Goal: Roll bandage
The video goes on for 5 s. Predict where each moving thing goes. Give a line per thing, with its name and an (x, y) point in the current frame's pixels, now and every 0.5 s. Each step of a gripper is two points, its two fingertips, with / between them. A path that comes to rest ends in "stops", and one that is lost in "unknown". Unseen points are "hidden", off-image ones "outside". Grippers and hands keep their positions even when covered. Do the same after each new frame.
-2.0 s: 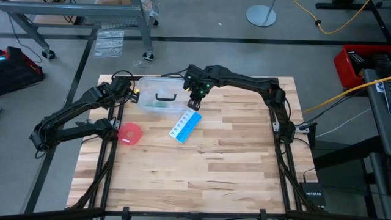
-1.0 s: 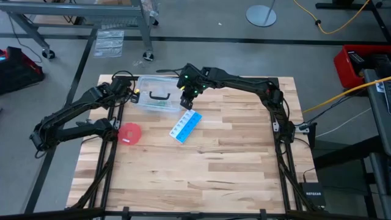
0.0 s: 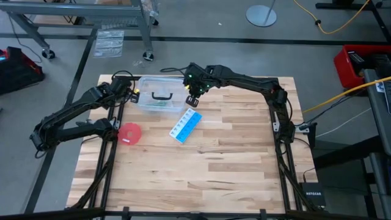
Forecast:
robot's left gripper: (126, 89)/(126, 89) (126, 89)/(126, 89) (126, 89)/(126, 89) (124, 80)/(124, 80) (119, 104)/(119, 104) (120, 122)/(120, 122) (137, 118)/(137, 118) (146, 118)/(146, 118) stops
robot's right gripper: (190, 93)/(190, 93) (187, 97)/(187, 97) (183, 100)/(183, 100) (185, 90)/(185, 90) (204, 80)/(204, 80) (210, 90)/(210, 90) (211, 104)/(211, 104) (212, 111)/(212, 111) (213, 112)/(213, 112) (223, 117)/(223, 117) (234, 116)/(234, 116)

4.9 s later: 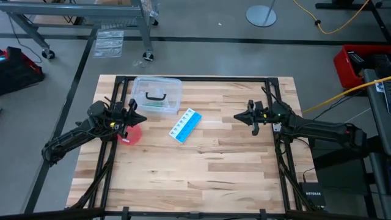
robot's left gripper: (148, 120)/(148, 120) (148, 120)/(148, 120) (148, 120)/(148, 120) (148, 120)/(148, 120) (149, 122)/(149, 122) (149, 123)/(149, 123) (147, 136)/(147, 136) (145, 141)/(145, 141) (144, 144)/(144, 144) (143, 147)/(143, 147) (147, 143)/(147, 143)
robot's right gripper: (234, 115)/(234, 115) (235, 118)/(235, 118) (237, 119)/(237, 119) (237, 119)/(237, 119) (238, 118)/(238, 118) (238, 118)/(238, 117) (237, 121)/(237, 121) (236, 130)/(236, 130) (237, 135)/(237, 135) stops

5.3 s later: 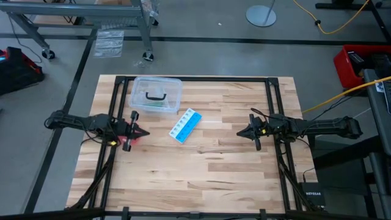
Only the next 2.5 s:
robot's right gripper: (237, 135)/(237, 135) (237, 135)/(237, 135) (237, 135)/(237, 135) (237, 134)/(237, 134) (243, 131)/(243, 131) (243, 129)/(243, 129)

